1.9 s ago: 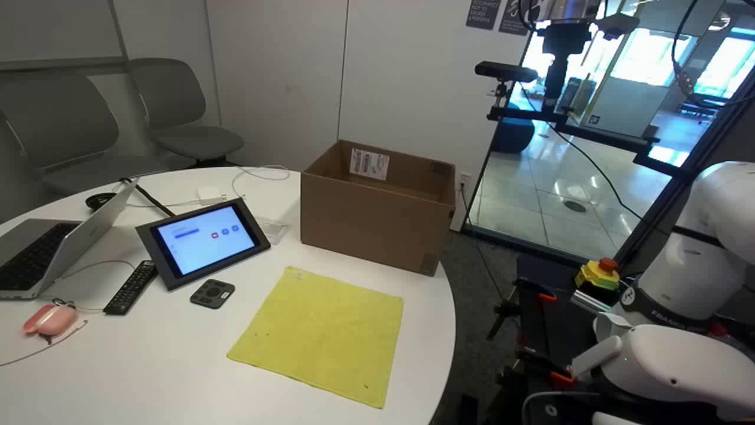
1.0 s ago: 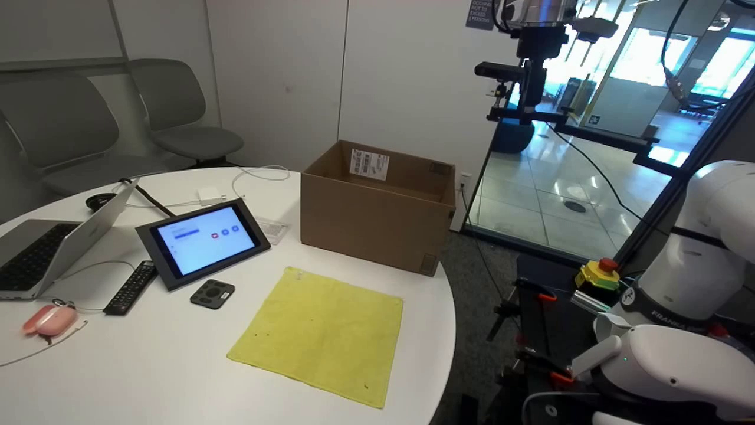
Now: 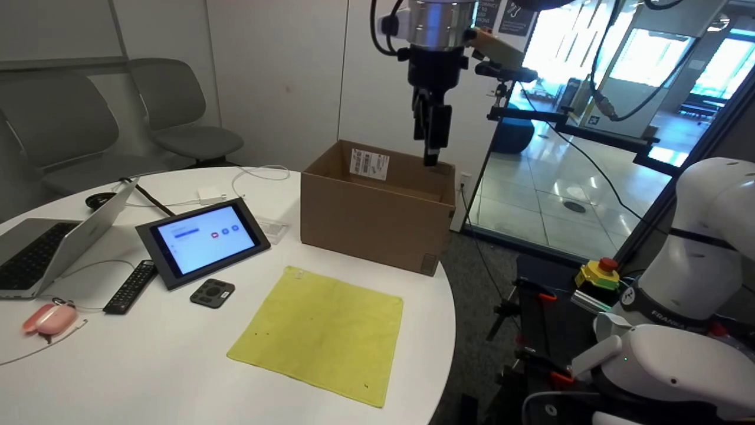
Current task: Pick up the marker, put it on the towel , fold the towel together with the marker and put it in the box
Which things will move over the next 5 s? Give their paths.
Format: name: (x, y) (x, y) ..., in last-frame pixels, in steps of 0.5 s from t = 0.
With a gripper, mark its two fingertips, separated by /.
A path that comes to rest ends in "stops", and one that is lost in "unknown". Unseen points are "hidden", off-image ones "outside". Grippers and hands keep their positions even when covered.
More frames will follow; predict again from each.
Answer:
gripper: (419, 137)/(429, 162) (365, 168)/(375, 197) (313, 214)/(319, 249) (284, 266)/(290, 309) (281, 319)/(286, 371) (261, 360)/(262, 418) (238, 386)/outside (228, 405)/outside outside outside outside

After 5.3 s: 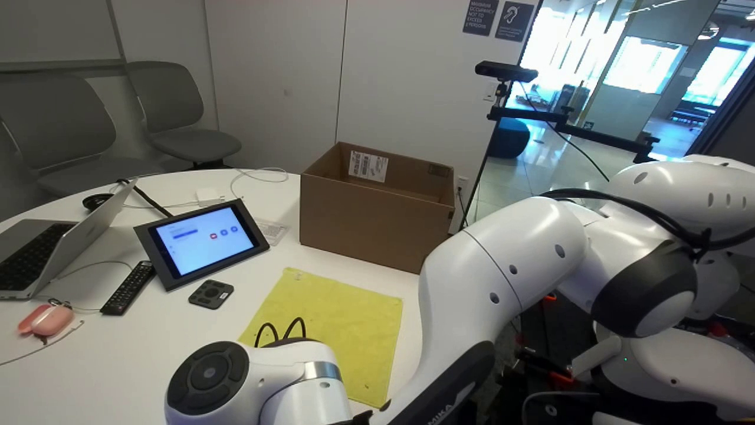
green marker: hidden hidden hidden hidden hidden (237, 368) (266, 317) (308, 296) (333, 303) (336, 306) (340, 313)
gripper: outside outside outside outside outside (246, 359)/(243, 369) (280, 311)/(278, 319) (319, 296)/(318, 302) (345, 307)/(343, 313) (344, 309)/(341, 314) (347, 316)/(344, 321)

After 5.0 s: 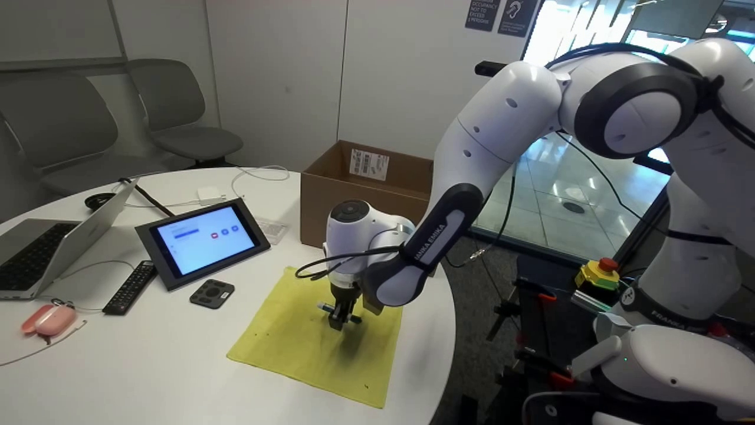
gripper: (347, 316)/(344, 321) (349, 316)/(344, 327) (356, 300)/(342, 325) (381, 283)/(366, 305) (395, 286)/(378, 305) (399, 293)/(379, 309) (403, 295)/(382, 310) (403, 301)/(383, 315) (396, 305)/(385, 312) (392, 306)/(386, 311) (385, 307)/(383, 309)

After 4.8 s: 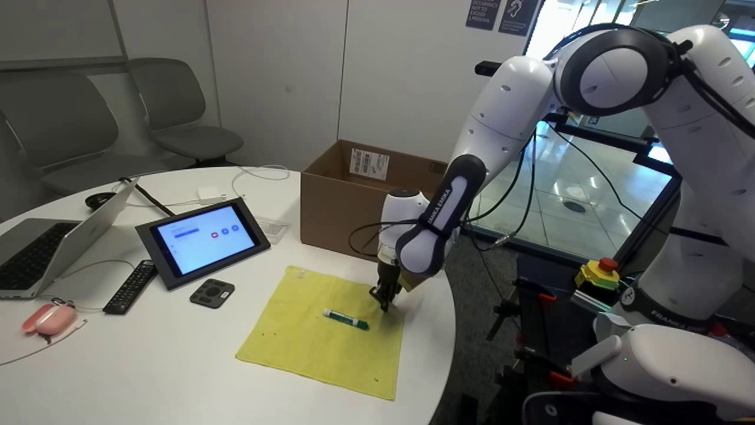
yellow towel: (328, 333) (328, 333) (321, 338) (318, 342) stops
gripper: (386, 307)/(385, 308) (382, 307)/(380, 309) (366, 309)/(365, 312) (356, 354)/(355, 358) (361, 390)/(362, 395) (366, 378)/(376, 400) (373, 366)/(405, 394) (378, 361)/(415, 377) (377, 357)/(412, 373) (375, 357)/(407, 375) (376, 358)/(388, 366)

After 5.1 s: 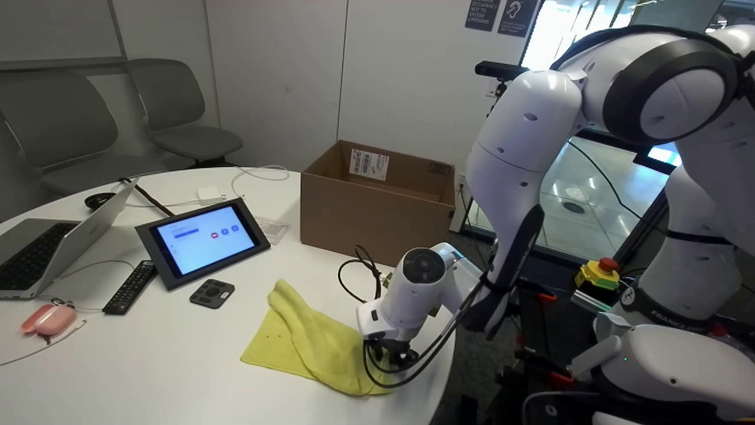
yellow towel: (320, 347) (329, 346) (344, 346) (349, 346) (352, 348) stops
gripper: (378, 359)/(385, 363) (394, 354)/(398, 356) (414, 342)/(417, 344) (396, 317)/(399, 320) (359, 300)/(361, 304) (342, 315)/(346, 324) (327, 334)/(326, 368) (315, 344)/(304, 384) (315, 346)/(302, 384) (313, 339)/(298, 374) (311, 344)/(302, 363)

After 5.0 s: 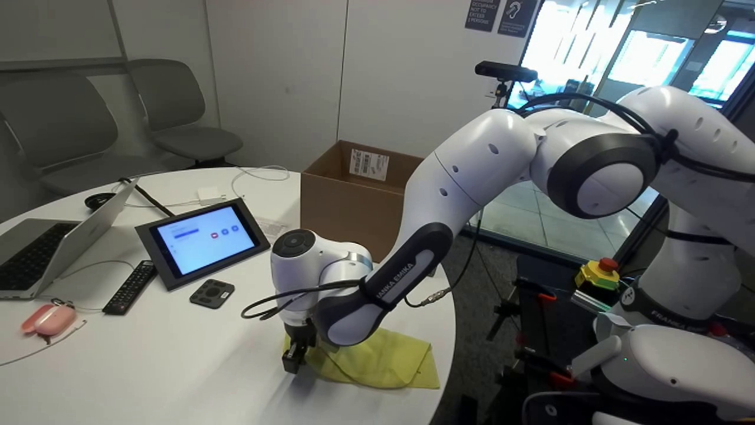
yellow towel: (356, 347) (357, 346) (355, 348) (348, 349) (347, 349) (347, 349) (347, 349) (349, 348) (344, 343) (329, 333) (319, 323)
gripper: (311, 344)/(302, 363) (309, 343)/(308, 346) (298, 328)/(296, 331) (277, 343)/(275, 346) (292, 325)/(285, 333) (312, 300)/(292, 322) (324, 305)/(303, 329) (324, 310)/(310, 326) (314, 312)/(312, 314) (297, 296)/(294, 299) (287, 283)/(284, 285)

